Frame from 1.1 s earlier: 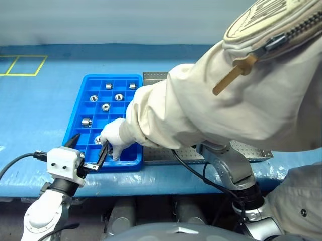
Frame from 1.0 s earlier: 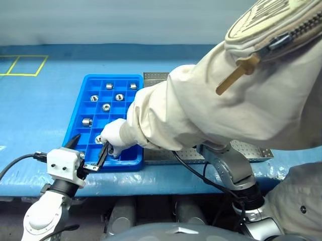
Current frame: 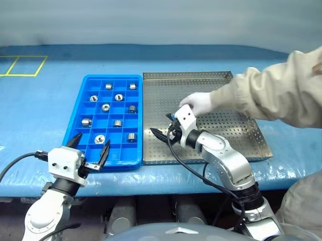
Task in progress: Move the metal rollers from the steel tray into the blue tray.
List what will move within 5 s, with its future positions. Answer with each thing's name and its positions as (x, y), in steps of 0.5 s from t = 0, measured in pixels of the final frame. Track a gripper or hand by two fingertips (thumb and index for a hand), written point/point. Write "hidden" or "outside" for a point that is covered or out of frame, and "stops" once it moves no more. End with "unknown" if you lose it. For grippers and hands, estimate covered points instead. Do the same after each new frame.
metal roller: hidden hidden hidden (183, 118) (175, 113) (150, 114) (128, 131) (124, 140) (120, 149) (111, 156) (96, 165)
left gripper: (82, 133)/(110, 140) (83, 132)/(110, 139) (87, 132)/(114, 140) (92, 133)/(118, 141) (93, 133)/(119, 141) (85, 140)/(112, 145) (77, 147)/(106, 149) (78, 141)/(108, 144) (79, 135)/(110, 140) (89, 122)/(116, 130) (95, 111)/(120, 119)
right gripper: (150, 128)/(166, 115) (151, 124)/(167, 111) (160, 114)/(175, 106) (172, 113)/(184, 110) (168, 114)/(177, 111) (144, 118)/(154, 111) (126, 134)/(137, 122) (129, 136)/(140, 120) (131, 137)/(143, 119) (144, 133)/(158, 116) (155, 131)/(172, 117)
white-gloved hand: (187, 116)/(180, 107) (261, 132)/(263, 125) outside outside outside outside outside outside outside outside outside

